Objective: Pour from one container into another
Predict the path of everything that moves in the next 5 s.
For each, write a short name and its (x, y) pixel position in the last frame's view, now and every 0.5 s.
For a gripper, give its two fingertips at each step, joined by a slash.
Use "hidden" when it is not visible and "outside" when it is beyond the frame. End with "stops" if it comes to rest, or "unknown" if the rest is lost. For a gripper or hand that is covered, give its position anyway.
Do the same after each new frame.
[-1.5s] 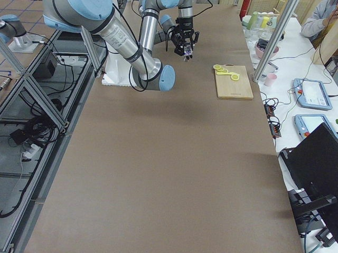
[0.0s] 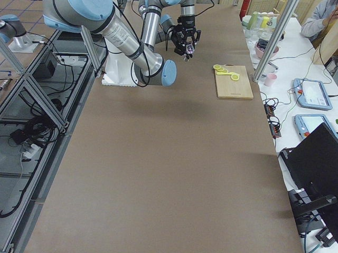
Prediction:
small clear glass cup: (190, 49) (191, 48) (191, 48) (192, 47) (192, 46) (193, 46) (193, 45) (193, 44) (193, 41) (196, 51) (199, 60)
robot's left gripper: (193, 57)/(190, 58) (192, 57)/(190, 58) (192, 57)/(190, 59) (192, 58)/(190, 59) (192, 58)/(190, 59) (192, 58)/(190, 59) (192, 58)/(190, 59) (192, 58)/(190, 59) (192, 58)/(190, 59) (193, 58)/(190, 59) (201, 53)/(199, 54)
robot's right gripper: (186, 52)/(193, 51) (187, 51)/(194, 50) (187, 51)/(194, 50) (187, 50)/(194, 49) (187, 49)/(195, 48) (188, 48)/(196, 47) (189, 48)/(196, 47) (189, 47)/(196, 45) (188, 43)/(196, 42) (191, 43)/(199, 42) (194, 55)/(203, 54)

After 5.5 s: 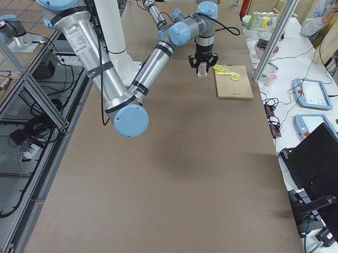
small clear glass cup: (202, 71) (206, 87) (211, 103) (215, 119) (216, 119) (216, 119) (216, 119) (215, 119) (212, 120) (205, 122) hidden
metal jigger: hidden hidden hidden (209, 28) (208, 26) (207, 26) (203, 27) (200, 28) (198, 30) (199, 34) (199, 36)
robot's left gripper: (212, 44)/(210, 45) (216, 37)/(214, 39) (215, 34)/(214, 36) (213, 31)/(213, 32) (213, 29)/(212, 31) (210, 28)/(210, 29) (204, 29)/(204, 30) (201, 30)/(202, 31) (201, 31)/(201, 32) (202, 35)/(203, 37) (203, 38)/(204, 39)
robot's right gripper: (198, 73)/(206, 72) (203, 91)/(212, 91) (208, 107)/(218, 107) (210, 117)/(219, 117) (211, 116)/(221, 118) (214, 114)/(223, 117) (214, 116)/(223, 119) (214, 117)/(222, 120) (211, 117)/(219, 120) (202, 120)/(210, 123) (194, 121)/(202, 124)

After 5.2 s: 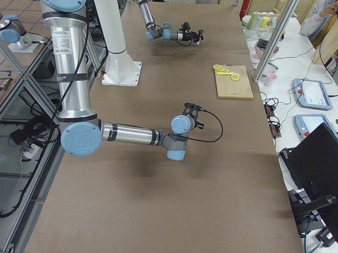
robot's right gripper: (191, 122)/(199, 124) (185, 122)/(192, 124) (184, 124)/(191, 125) (185, 124)/(193, 124) (187, 123)/(195, 124) (188, 124)/(196, 124) (188, 124)/(196, 124) (186, 124)/(198, 125) (185, 124)/(199, 125) (188, 123)/(202, 124) (195, 123)/(210, 126)

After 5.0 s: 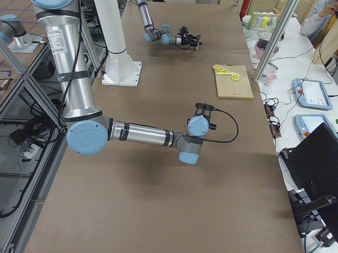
robot's left gripper: (199, 39)/(202, 44) (197, 40)/(200, 46) (195, 40)/(198, 45) (189, 38)/(191, 43) (184, 32)/(185, 37) (189, 26)/(190, 31) (201, 20)/(202, 26) (212, 15)/(214, 23) (213, 17)/(214, 24) (207, 14)/(208, 20) (197, 9)/(199, 14)
robot's right gripper: (195, 122)/(210, 125) (195, 135)/(210, 143) (200, 150)/(213, 163) (203, 163)/(212, 181) (201, 178)/(206, 197) (192, 176)/(192, 196) (193, 178)/(192, 198) stops

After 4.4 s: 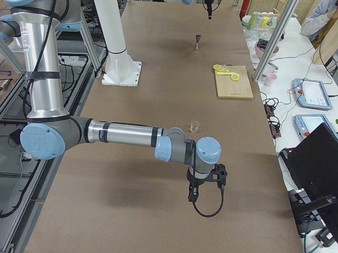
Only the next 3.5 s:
robot's left gripper: (210, 14)/(210, 20) (199, 11)/(200, 16) (191, 2)/(193, 6) outside stops

